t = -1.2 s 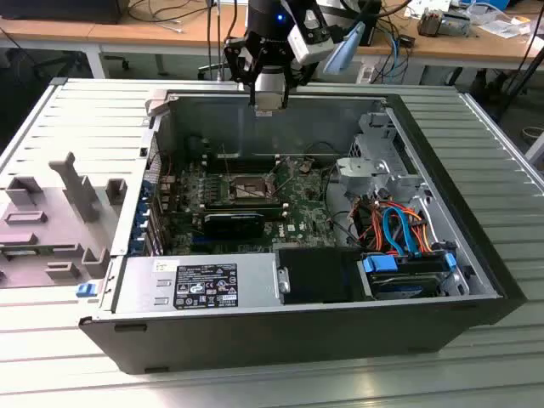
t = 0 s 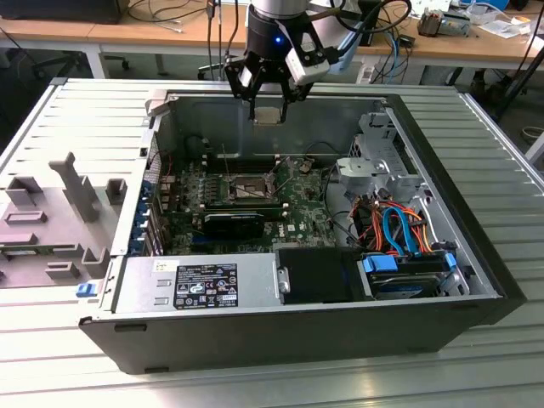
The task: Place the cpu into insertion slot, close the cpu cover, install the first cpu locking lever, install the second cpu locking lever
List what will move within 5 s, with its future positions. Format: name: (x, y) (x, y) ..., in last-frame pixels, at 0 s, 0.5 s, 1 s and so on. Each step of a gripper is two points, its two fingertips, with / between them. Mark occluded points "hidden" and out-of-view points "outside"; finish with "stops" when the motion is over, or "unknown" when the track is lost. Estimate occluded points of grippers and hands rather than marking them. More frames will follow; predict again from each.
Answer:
silver square CPU: (268, 116) (268, 116) (268, 117) (268, 118) (268, 118) (267, 120) (267, 121) (267, 123) (267, 127) stops
gripper: (280, 119)/(254, 118) (280, 120)/(254, 119) (280, 121)/(254, 120) (280, 121)/(254, 120) (280, 122)/(254, 121) (280, 123)/(254, 123) (280, 124)/(254, 123) (280, 125)/(254, 124) (280, 132)/(254, 131) stops

